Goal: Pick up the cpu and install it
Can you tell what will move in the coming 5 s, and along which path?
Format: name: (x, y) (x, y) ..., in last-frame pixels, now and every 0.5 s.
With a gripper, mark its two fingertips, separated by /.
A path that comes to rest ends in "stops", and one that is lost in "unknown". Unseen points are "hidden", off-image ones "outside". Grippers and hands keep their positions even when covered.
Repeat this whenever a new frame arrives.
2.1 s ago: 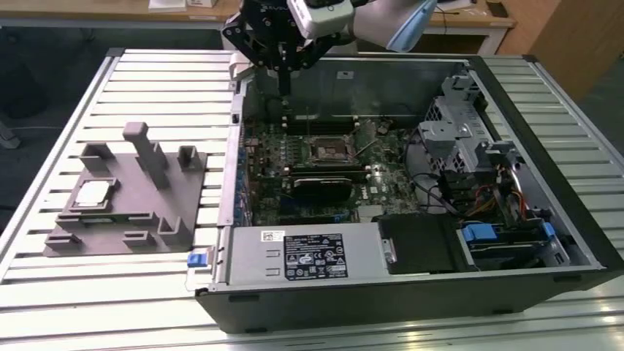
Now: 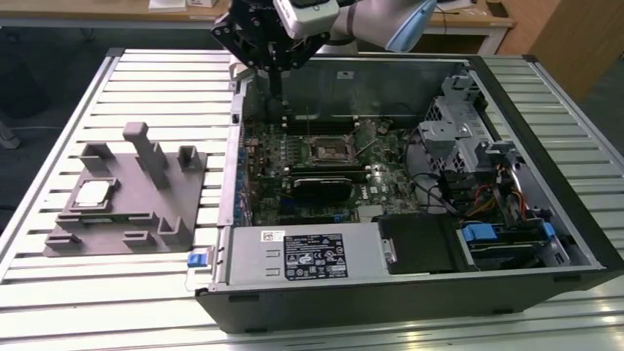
gripper: (278, 106)/(278, 106) (276, 106)/(276, 106) (275, 106)/(274, 106) (273, 106)/(273, 106) (271, 106)/(271, 106) (269, 107)/(268, 107) (265, 107)/(265, 107) (261, 107)/(260, 107) (256, 108)/(255, 108) (252, 108)/(251, 108) (249, 108)/(248, 108)

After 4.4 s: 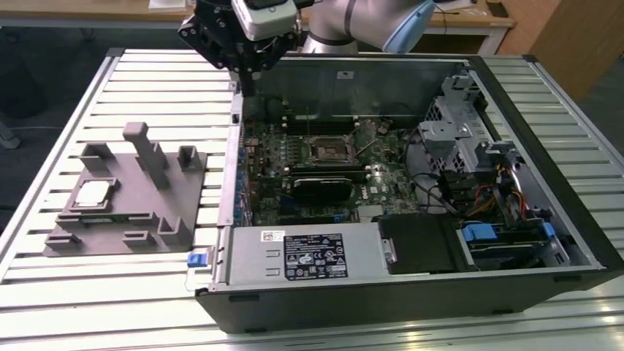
gripper: (252, 108)/(252, 108) (249, 108)/(249, 108) (246, 108)/(246, 108) (243, 109)/(243, 109) (239, 109)/(239, 109) (236, 109)/(235, 109) (232, 110)/(231, 110) (228, 110)/(227, 110) (224, 110)/(224, 110) (221, 111)/(220, 111) (217, 111)/(217, 111)

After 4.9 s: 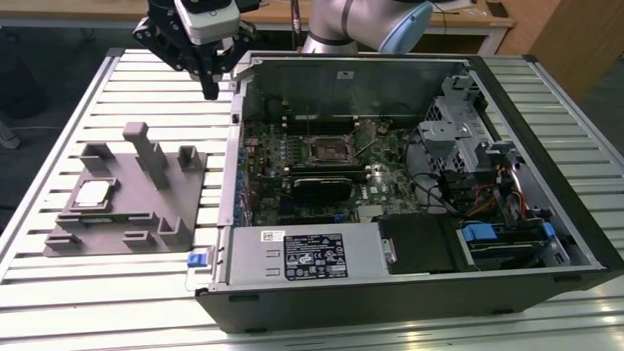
gripper: (218, 111)/(217, 111) (214, 111)/(214, 111) (210, 111)/(209, 111) (204, 112)/(203, 112) (198, 112)/(198, 112) (193, 113)/(193, 113) (188, 113)/(187, 113) (183, 113)/(182, 113) (177, 114)/(177, 114) (172, 114)/(172, 114) (167, 114)/(167, 114)

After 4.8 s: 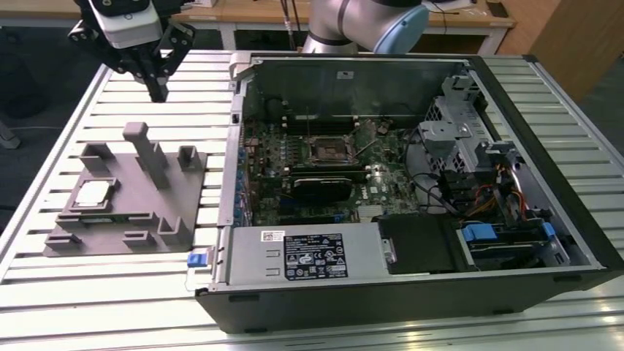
gripper: (169, 114)/(169, 114) (164, 115)/(164, 115) (159, 115)/(159, 115) (154, 115)/(154, 115) (149, 116)/(148, 116) (144, 116)/(143, 116) (138, 116)/(138, 116) (133, 117)/(133, 117) (128, 117)/(128, 117) (123, 117)/(122, 117) (118, 118)/(117, 118)

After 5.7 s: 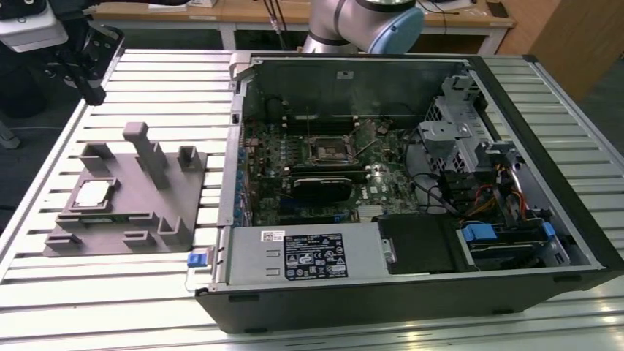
gripper: (111, 118)/(110, 118) (106, 119)/(105, 118) (101, 119)/(100, 119) (96, 119)/(95, 119) (90, 120)/(89, 120) (82, 120)/(82, 120) (75, 121)/(74, 121) (67, 121)/(67, 121) (60, 122)/(59, 122) (52, 122)/(52, 122) (47, 123)/(46, 123)

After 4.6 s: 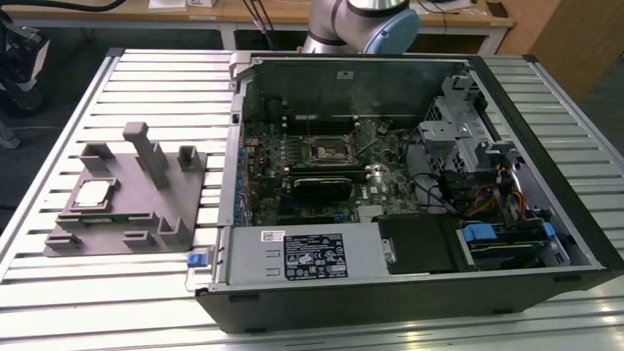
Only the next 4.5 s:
gripper: (51, 122)/(50, 122) (46, 123)/(45, 123) (42, 124)/(41, 124) (41, 125)/(40, 125) (42, 128)/(42, 128) (44, 132)/(44, 131) (45, 134)/(45, 134) (48, 137)/(47, 137) (51, 140)/(50, 140) (58, 144)/(48, 144)

